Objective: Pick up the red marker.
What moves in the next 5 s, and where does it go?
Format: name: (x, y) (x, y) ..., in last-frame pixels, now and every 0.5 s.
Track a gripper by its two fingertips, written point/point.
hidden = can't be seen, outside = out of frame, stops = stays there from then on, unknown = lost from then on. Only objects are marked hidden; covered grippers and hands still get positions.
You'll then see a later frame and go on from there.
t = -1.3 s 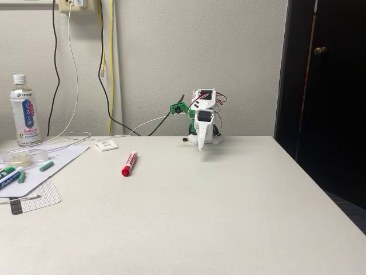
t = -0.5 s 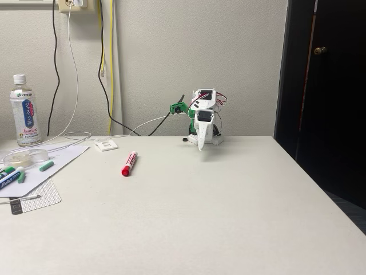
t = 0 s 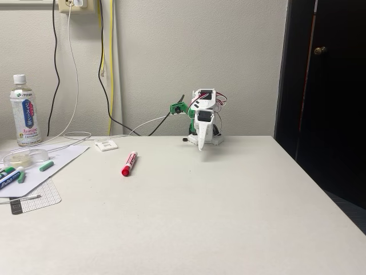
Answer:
white robot gripper: (200, 150)/(201, 148) (200, 150)/(201, 148) (200, 150)/(201, 148) (200, 150)/(201, 148) (200, 150)/(201, 148) (200, 148)/(201, 146) (199, 138)/(200, 136) (191, 126)/(192, 125) (181, 119)/(182, 118) (169, 112)/(171, 111) (157, 110)/(159, 109)

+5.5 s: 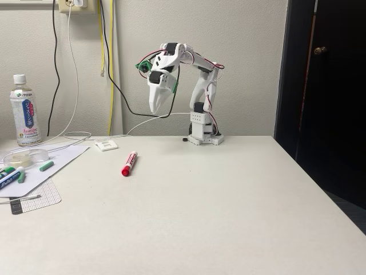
white robot gripper: (153, 113)/(154, 113) (146, 124)/(148, 123) (140, 133)/(142, 132) (136, 140)/(138, 139) (133, 147)/(134, 146) (126, 152)/(133, 152) (118, 154)/(134, 153) (117, 155)/(135, 154) (117, 154)/(136, 155) (113, 155)/(134, 158) (112, 159)/(133, 160)

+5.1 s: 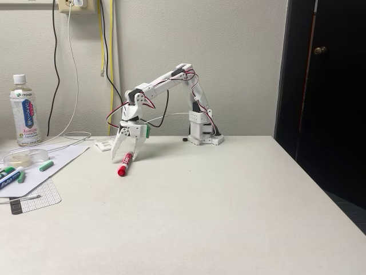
red marker: (125, 164) (129, 164) (134, 157) (136, 140) (141, 118) (154, 105) (171, 95) (197, 89) (221, 86) (223, 95) (225, 103)
white robot gripper: (112, 160)/(133, 160) (122, 162)/(132, 160) (127, 154)/(136, 153) (125, 138)/(136, 137) (130, 117)/(142, 116) (142, 104)/(153, 104) (158, 94)/(167, 96) (183, 88)/(188, 92) (207, 86)/(208, 90) (210, 94)/(210, 97) (214, 101)/(213, 104)

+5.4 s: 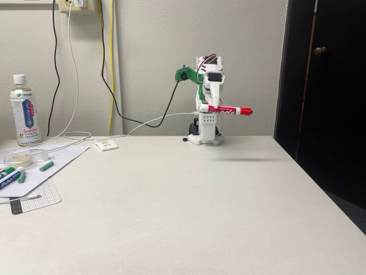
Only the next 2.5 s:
red marker: (226, 109) (222, 116) (219, 116) stops
white robot gripper: (216, 108)/(214, 109) (212, 113)/(210, 116) (210, 112)/(208, 115) stops

